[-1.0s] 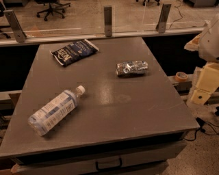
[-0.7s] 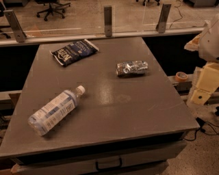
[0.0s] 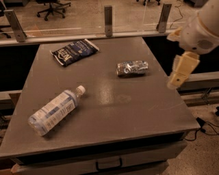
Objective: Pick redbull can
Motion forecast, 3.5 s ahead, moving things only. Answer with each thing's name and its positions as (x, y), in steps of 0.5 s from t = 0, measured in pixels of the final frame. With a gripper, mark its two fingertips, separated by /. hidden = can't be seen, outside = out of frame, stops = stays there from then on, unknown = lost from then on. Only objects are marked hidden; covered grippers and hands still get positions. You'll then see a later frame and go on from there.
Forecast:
silver Red Bull can: (132, 68) (132, 68) (132, 68) (132, 68) (132, 66) (132, 63) (130, 56) (128, 51)
robot gripper: (172, 87)/(169, 82) (150, 79)/(149, 72) (137, 76)/(136, 67) (133, 76)/(132, 66) (130, 75)/(130, 64) (131, 70)/(130, 62) (128, 64)/(127, 56) (126, 59)/(124, 50)

